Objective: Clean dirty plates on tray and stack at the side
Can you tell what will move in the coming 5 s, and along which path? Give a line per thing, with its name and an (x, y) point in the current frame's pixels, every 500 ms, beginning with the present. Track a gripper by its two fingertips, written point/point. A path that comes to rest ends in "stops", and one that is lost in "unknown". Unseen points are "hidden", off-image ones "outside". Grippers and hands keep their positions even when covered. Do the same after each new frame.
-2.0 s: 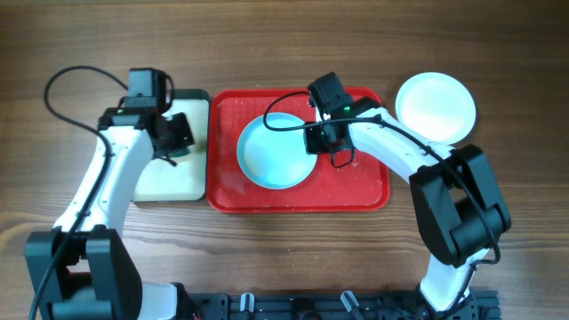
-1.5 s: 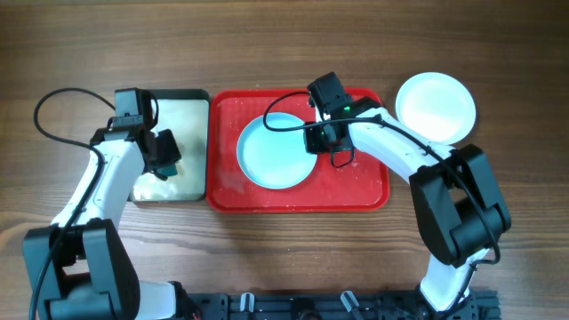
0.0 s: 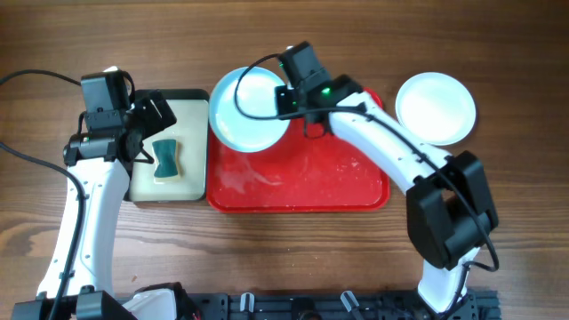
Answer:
light blue plate: (249, 109) (211, 105) (173, 100) (163, 83) (158, 74) (156, 73) (165, 78) (189, 85) (213, 92) (290, 81) (370, 79)
robot's right gripper: (287, 99)/(288, 99) (231, 81)/(231, 81) (207, 75)/(207, 75) (194, 57)/(194, 57) (187, 43)/(187, 43) (178, 50)/(179, 49) (178, 50)/(179, 49) (215, 68)/(216, 68) (254, 77)/(254, 76) (334, 76)/(334, 76) (411, 87)/(411, 87)

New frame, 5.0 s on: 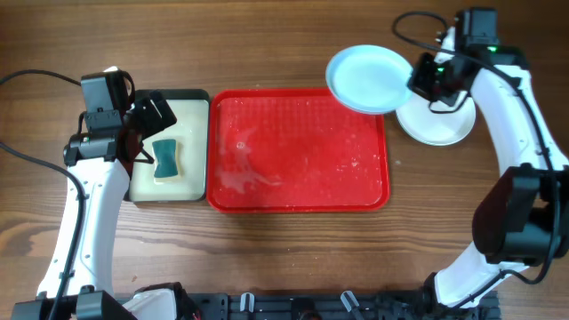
light blue plate: (370, 79) (424, 97) (435, 106) stops
robot's right gripper: (411, 87)/(411, 87) (474, 109)/(474, 109) (474, 120)/(481, 125) (427, 111)/(459, 122) (413, 92)/(453, 102) (414, 89)/(453, 98) (417, 50)/(468, 53) (475, 80)/(551, 76) (461, 143)/(532, 138) (420, 157)/(475, 147) (399, 165)/(445, 160)

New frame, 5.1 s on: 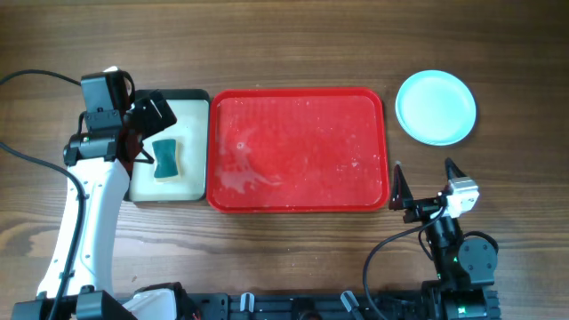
robot's left gripper: (118, 126)/(161, 107) (118, 126)/(161, 107) (118, 126)/(161, 107) (101, 108)/(153, 88) (85, 190)/(147, 171) (110, 202)/(163, 186) (125, 153)/(167, 146) (148, 175)/(184, 161) stops

